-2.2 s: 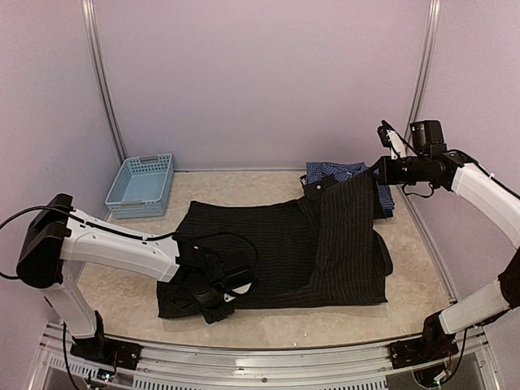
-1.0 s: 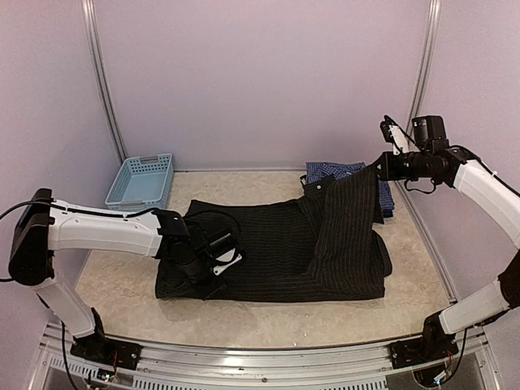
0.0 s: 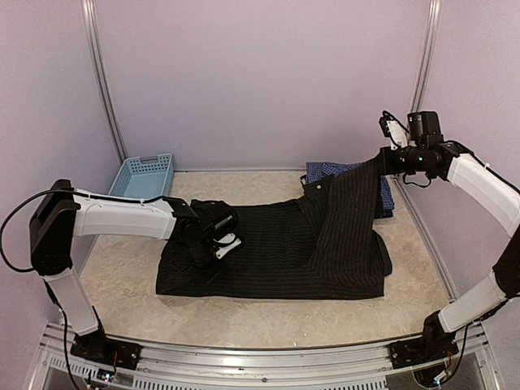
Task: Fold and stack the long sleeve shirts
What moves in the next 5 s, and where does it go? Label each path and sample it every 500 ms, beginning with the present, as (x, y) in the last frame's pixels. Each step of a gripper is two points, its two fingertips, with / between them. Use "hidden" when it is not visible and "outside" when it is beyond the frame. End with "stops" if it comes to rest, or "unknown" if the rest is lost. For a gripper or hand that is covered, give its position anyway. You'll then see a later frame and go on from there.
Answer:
robot's left gripper: (214, 275)/(217, 278) (210, 274)/(211, 276) (206, 277)/(206, 277) (199, 266)/(206, 273) (196, 260)/(207, 268) (189, 260)/(202, 271) (184, 254)/(198, 264) (183, 257)/(197, 267) (182, 252)/(200, 264) (175, 214)/(202, 223) (184, 209)/(212, 214)
robot's right gripper: (375, 161)/(376, 161) (375, 162)/(375, 162) (375, 159)/(375, 159) (375, 160)/(376, 160) (382, 159)/(383, 159) (389, 161)/(389, 161) (394, 164)/(395, 164) (384, 170)/(384, 170) (360, 178)/(360, 178) (310, 226)/(310, 226) (301, 268)/(312, 256)

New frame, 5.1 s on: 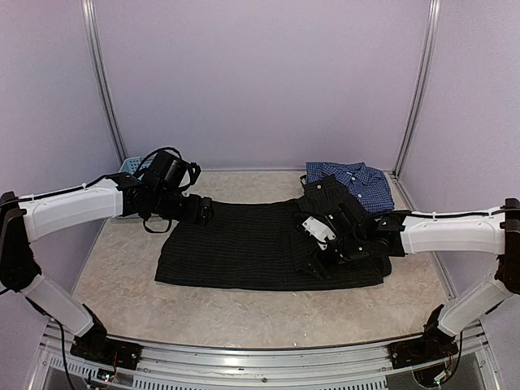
robot's left gripper: (184, 210)/(213, 214) (190, 211)/(220, 214) (194, 211)/(223, 213) (192, 217)/(221, 216) (202, 238)/(226, 229) (219, 250)/(238, 240) (237, 254)/(251, 246) (238, 248)/(254, 242) (246, 254)/(256, 252) (254, 257)/(262, 256) (255, 258)/(255, 258)
robot's right gripper: (302, 267)/(314, 255) (328, 231)/(346, 226) (332, 234)/(341, 233) (319, 235)/(319, 235) (259, 251)/(263, 250) (260, 245)/(272, 243) (267, 255)/(277, 252) (274, 260)/(277, 259) (280, 263)/(282, 263) stops

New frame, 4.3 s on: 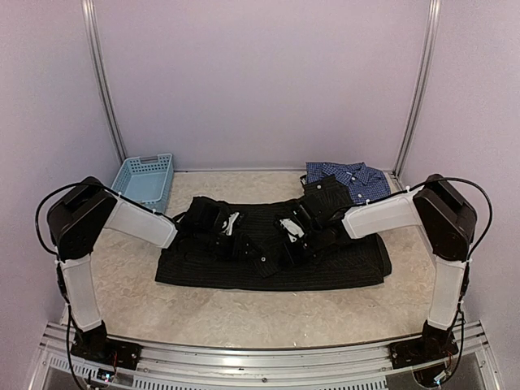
robot's left gripper: (252, 256)/(261, 254) (256, 260)/(258, 259) (240, 239)/(240, 239) (221, 229)/(221, 229) (216, 220)/(216, 220) (202, 219)/(202, 219) (193, 237)/(193, 236) (187, 253)/(188, 251) (179, 250)/(181, 248) (161, 243)/(173, 238) (182, 234)/(199, 229)
robot's right gripper: (280, 263)/(281, 263) (279, 263)/(282, 263) (284, 240)/(298, 235) (314, 232)/(330, 227) (322, 239)/(338, 233) (326, 252)/(342, 245) (328, 264)/(343, 258) (330, 268)/(345, 262) (332, 267)/(347, 261) (334, 263)/(351, 257) (334, 256)/(351, 250)

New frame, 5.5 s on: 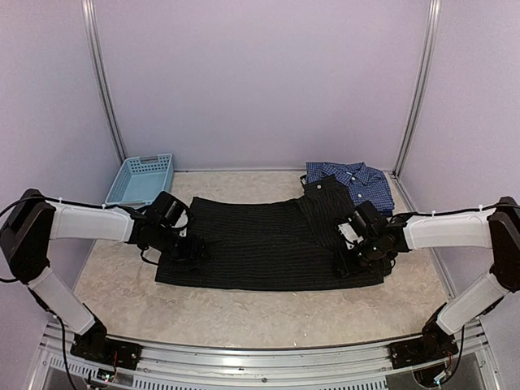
black pinstriped shirt: (275, 244) (275, 245) (270, 259) (270, 265) (270, 271) (270, 274) (270, 274) (271, 272) (275, 263) stops
robot's left gripper: (191, 259)/(210, 257) (192, 269)/(211, 267) (186, 288)/(207, 286) (176, 296)/(200, 294) (175, 272)/(206, 269) (183, 236)/(209, 226) (191, 236)/(217, 226) (191, 236)/(216, 225) (195, 233)/(219, 222) (205, 223)/(229, 214) (222, 226)/(247, 223)
robot's right gripper: (333, 269)/(350, 264) (336, 277)/(353, 273) (338, 288)/(355, 285) (346, 309)/(364, 307) (344, 252)/(363, 251) (334, 208)/(350, 205) (333, 209)/(341, 207) (334, 206)/(334, 206) (344, 136)/(345, 136) (364, 129)/(364, 129) (381, 162)/(381, 162)

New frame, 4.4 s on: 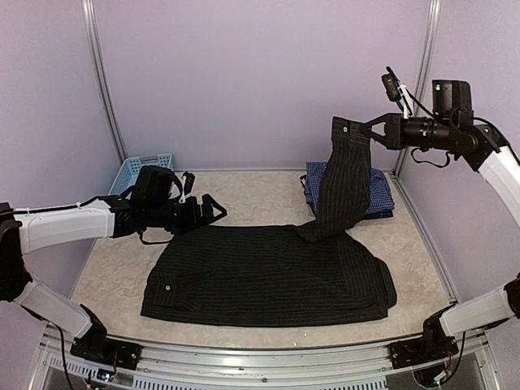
black pinstriped shirt: (276, 260) (277, 263) (278, 266) (279, 266) (280, 267) (280, 268) (280, 268) (280, 268) (280, 269) (279, 268) (278, 273)
robot's left gripper: (202, 223)/(226, 213) (223, 226)/(247, 223) (195, 221)/(221, 215) (181, 221)/(208, 217) (180, 217)/(205, 216) (179, 222)/(200, 213) (178, 216)/(196, 209) (185, 219)/(200, 216) (193, 227)/(197, 226) (194, 209)/(194, 209) (187, 211)/(187, 211)
robot's right gripper: (361, 128)/(361, 128) (380, 158)/(380, 158) (390, 165)/(390, 165) (405, 164)/(405, 164) (417, 175)/(418, 175) (417, 184)/(418, 184) (416, 187)/(416, 187) (415, 182)/(415, 182) (415, 181)/(415, 181) (415, 181)/(415, 181) (431, 194)/(431, 194)

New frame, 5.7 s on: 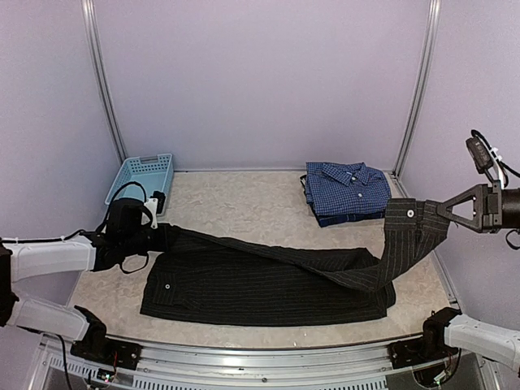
black pinstriped shirt: (280, 280) (276, 281) (272, 282) stops
robot's left gripper: (176, 232)/(179, 232) (166, 230)/(177, 230) (151, 212)/(173, 216) (154, 216)/(177, 219) (154, 209)/(177, 212) (157, 210)/(180, 213) (159, 212)/(182, 214) (159, 213)/(183, 215) (172, 215)/(194, 212) (184, 253)/(205, 251) (179, 253)/(199, 250)
robot's right gripper: (437, 208)/(437, 208) (442, 198)/(443, 198) (399, 219)/(399, 220) (381, 255)/(397, 255) (337, 253)/(358, 249) (325, 259)/(343, 255) (328, 270)/(341, 268) (336, 263)/(336, 263) (340, 257)/(340, 257) (341, 252)/(342, 252) (344, 254)/(344, 254)

